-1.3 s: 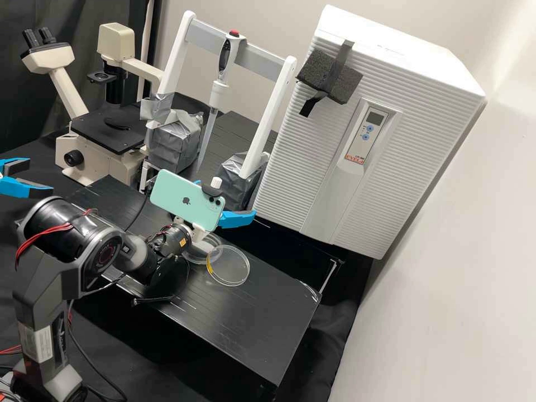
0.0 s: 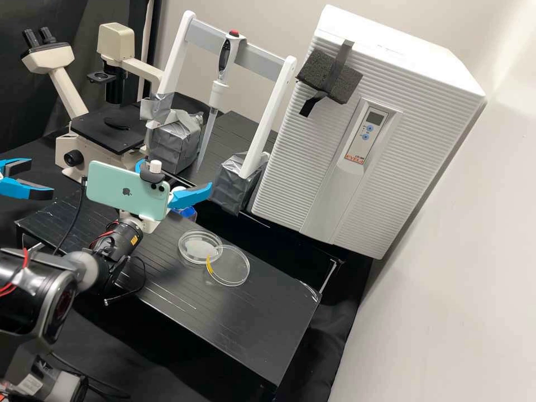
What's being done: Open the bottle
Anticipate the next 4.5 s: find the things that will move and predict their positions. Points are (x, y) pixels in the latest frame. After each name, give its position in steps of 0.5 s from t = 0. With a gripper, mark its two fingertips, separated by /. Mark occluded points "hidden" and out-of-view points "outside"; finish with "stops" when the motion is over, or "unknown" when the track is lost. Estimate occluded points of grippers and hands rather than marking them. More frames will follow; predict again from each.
robot's left gripper: (45, 192)/(23, 162) (44, 191)/(21, 161) (45, 187)/(21, 158) (45, 186)/(20, 157) (44, 187)/(19, 159) (44, 187)/(19, 159) (44, 186)/(18, 158) (44, 183)/(16, 156) stops
robot's right gripper: (212, 190)/(132, 162) (205, 189)/(128, 165) (200, 195)/(147, 178) (192, 184)/(174, 177) (194, 185)/(176, 179) (194, 185)/(176, 179) (192, 182)/(173, 175) (191, 177)/(172, 170) (182, 178)/(162, 170) (158, 202)/(137, 197)

